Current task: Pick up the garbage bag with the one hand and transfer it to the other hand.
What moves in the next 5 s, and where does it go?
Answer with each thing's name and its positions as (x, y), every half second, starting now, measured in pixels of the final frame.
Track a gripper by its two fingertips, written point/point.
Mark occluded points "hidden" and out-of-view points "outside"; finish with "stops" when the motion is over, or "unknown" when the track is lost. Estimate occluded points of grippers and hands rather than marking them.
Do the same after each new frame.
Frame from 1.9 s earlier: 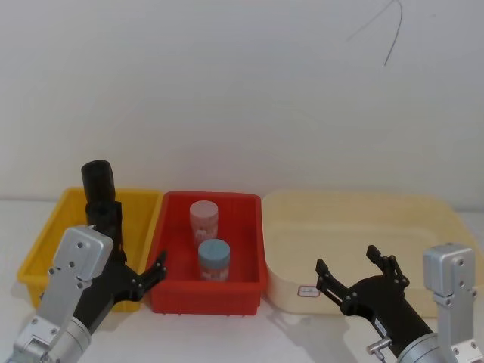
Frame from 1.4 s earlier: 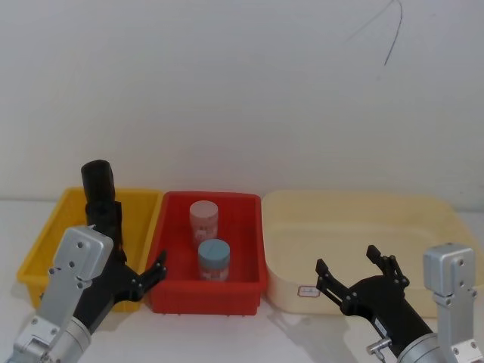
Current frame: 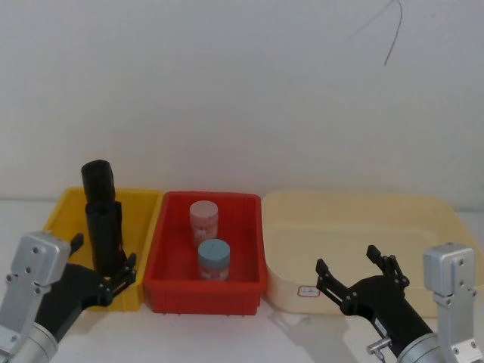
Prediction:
black garbage bag roll: (107, 242) (107, 242) (107, 242) (107, 242) (106, 242) (102, 229) (115, 195) (153, 184) (194, 198) (228, 219) (242, 227)
robot's left gripper: (83, 235)/(133, 256) (71, 228)/(122, 247) (71, 225)/(121, 241) (78, 217)/(127, 232) (91, 212)/(126, 221) (93, 197)/(116, 202) (101, 152)/(121, 158) (144, 142)/(164, 150) (208, 167)/(226, 177) (238, 187)/(255, 197) (241, 187)/(258, 197)

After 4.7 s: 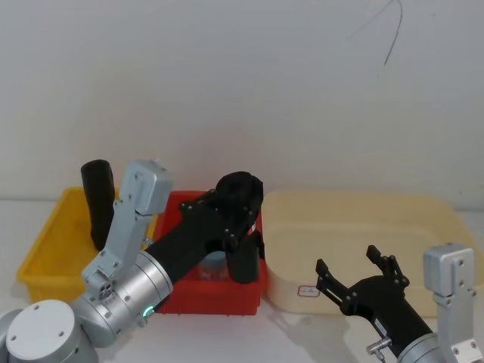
black garbage bag roll: (241, 227) (243, 227) (244, 227) (244, 227) (244, 227) (244, 227) (244, 226) (246, 222) (254, 216) (283, 215) (320, 226)
robot's left gripper: (239, 187)/(256, 197) (241, 187)/(258, 197) (242, 187)/(259, 197) (242, 187)/(259, 197) (242, 187)/(259, 197) (242, 187)/(259, 197) (242, 187)/(259, 197) (242, 186)/(259, 196) (236, 183)/(267, 201) (229, 179)/(273, 205) (229, 179)/(273, 205)
robot's right gripper: (318, 267)/(366, 252) (308, 270)/(355, 251) (276, 278)/(319, 251) (240, 278)/(279, 246) (221, 270)/(258, 238) (215, 264)/(251, 234) (219, 253)/(250, 229) (226, 241)/(247, 226) (228, 236)/(249, 221) (246, 227)/(268, 214) (301, 205)/(324, 197)

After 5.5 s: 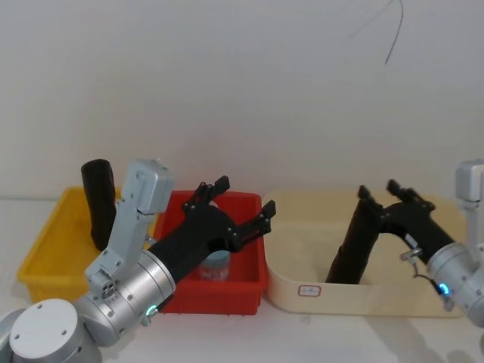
black garbage bag roll: (356, 244) (378, 257) (389, 265) stops
robot's left gripper: (229, 179)/(273, 205) (229, 179)/(273, 205) (229, 179)/(273, 205) (215, 175)/(261, 200) (149, 162)/(198, 182) (85, 155)/(138, 171) (69, 153)/(122, 169) (64, 153)/(118, 168) stops
robot's right gripper: (362, 191)/(388, 185) (393, 184)/(437, 174) (372, 175)/(416, 159) (311, 198)/(350, 178) (253, 225)/(287, 201) (220, 236)/(252, 211) (214, 242)/(245, 215) (208, 262)/(237, 232) (201, 271)/(229, 239) (199, 267)/(227, 235) (200, 266)/(226, 236)

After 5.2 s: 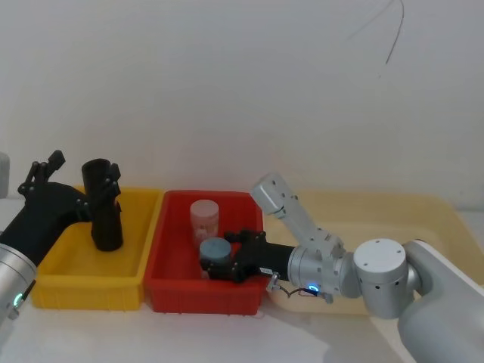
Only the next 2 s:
small jar with blue lid: (216, 261) (219, 238) (227, 209) (283, 178) (313, 208)
robot's right gripper: (200, 266)/(222, 240) (200, 257)/(218, 235) (215, 204)/(235, 183) (272, 176)/(295, 158) (300, 204)/(323, 188)

